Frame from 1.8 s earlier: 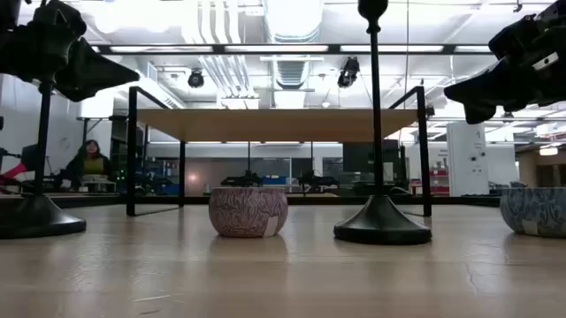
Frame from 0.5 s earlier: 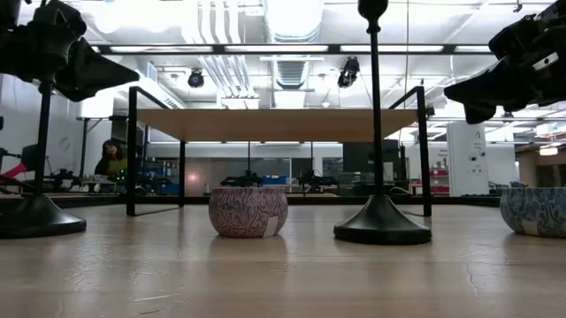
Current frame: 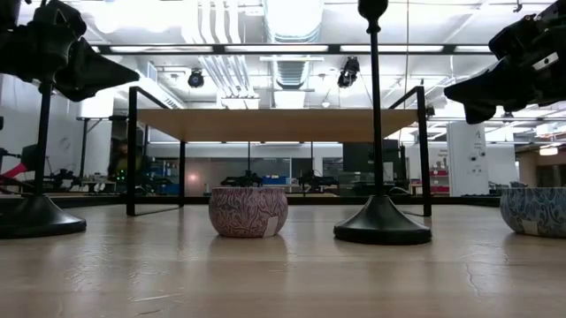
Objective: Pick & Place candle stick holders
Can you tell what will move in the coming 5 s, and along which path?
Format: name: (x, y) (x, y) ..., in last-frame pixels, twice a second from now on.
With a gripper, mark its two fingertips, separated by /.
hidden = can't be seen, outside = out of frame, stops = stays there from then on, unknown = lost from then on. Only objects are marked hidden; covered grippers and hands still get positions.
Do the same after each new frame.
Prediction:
robot's right gripper: (443, 96)/(442, 96) (443, 96)/(442, 96) (440, 73)/(440, 74) (458, 22)/(458, 22) (460, 47)/(460, 47) (502, 115)/(502, 116) (533, 162)/(532, 169) (535, 186)/(534, 189) (526, 195)/(525, 197) (530, 196)/(530, 198) (526, 197)/(525, 198)

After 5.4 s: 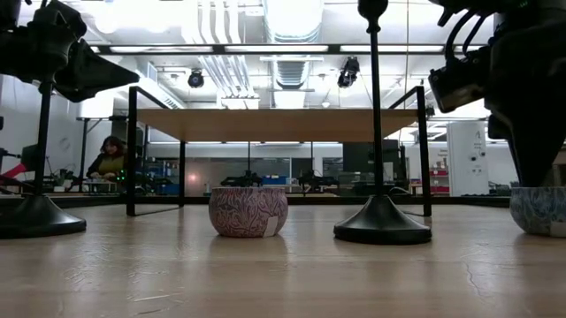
blue patterned bowl: (549, 211) (549, 211) (548, 211) (543, 206) (536, 189) (507, 127) (445, 67) (388, 65) (363, 90) (361, 113) (362, 116)
robot's right gripper: (529, 195)/(528, 197) (538, 199)/(537, 200) (544, 206)/(543, 207) (543, 209)/(542, 209) (531, 198)/(531, 198) (494, 126)/(494, 126) (437, 64)/(437, 64) (391, 73)/(391, 73) (371, 96)/(371, 96) (363, 109)/(363, 109) (372, 117)/(372, 117)

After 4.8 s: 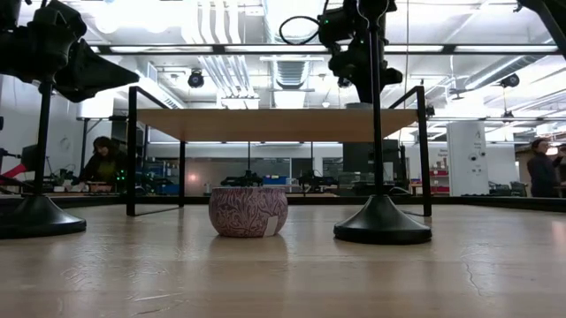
robot's right gripper: (368, 112)/(368, 112) (372, 119)/(372, 119) (368, 112)/(368, 112) (369, 110)/(372, 111) (345, 85)/(349, 87) (302, 38)/(303, 43) outside (249, 34)/(248, 44) (240, 96)/(238, 101) (252, 147)/(249, 148) (259, 185)/(256, 184)

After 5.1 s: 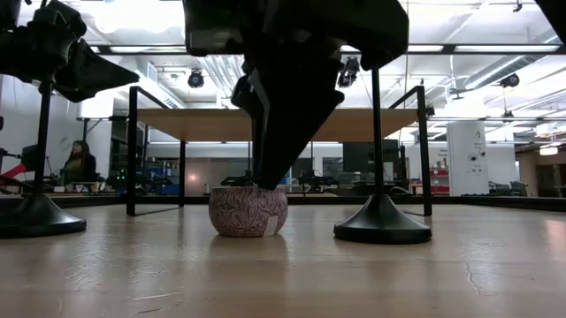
pink patterned bowl: (249, 212) (251, 212) (254, 202) (226, 114) (249, 45) (279, 47) (308, 50) (338, 52) (352, 78) (367, 104) (369, 111)
robot's right gripper: (262, 191)/(258, 189) (262, 214)/(258, 212) (256, 208)/(256, 207) (227, 109)/(227, 109) (251, 36)/(251, 36) (304, 31)/(304, 31) (320, 41)/(320, 41) (338, 42)/(338, 42) (359, 72)/(359, 72) (362, 96)/(362, 96) (365, 103)/(365, 103)

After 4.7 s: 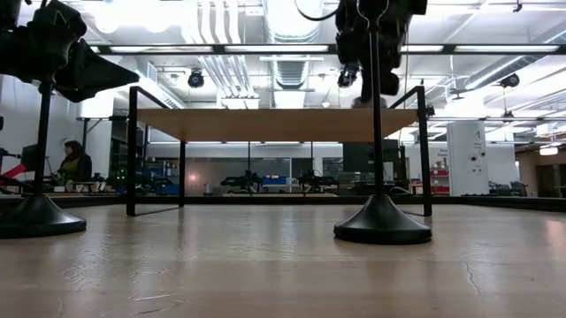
robot's right gripper: (364, 101)/(364, 101) (364, 104)/(364, 104) (364, 105)/(364, 105) (364, 104)/(365, 104) (362, 96)/(363, 99) (359, 75)/(360, 78) (366, 54)/(366, 56) (375, 21)/(375, 21) outside outside outside

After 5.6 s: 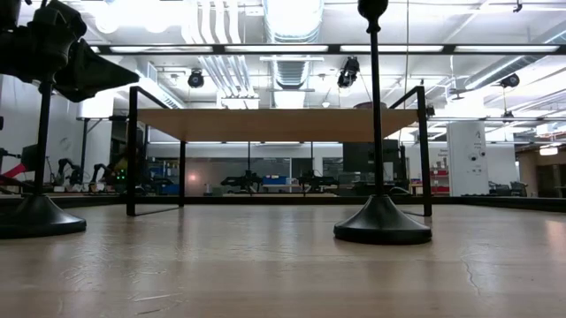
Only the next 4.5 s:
robot's left gripper: (133, 82)/(133, 82) (135, 73)/(135, 73) (134, 22)/(134, 21) (161, 6)/outside (127, 6)/outside (70, 30)/outside (38, 46)/(23, 3) (24, 96)/(8, 58) (52, 130)/(38, 105) (64, 108)/(50, 78)

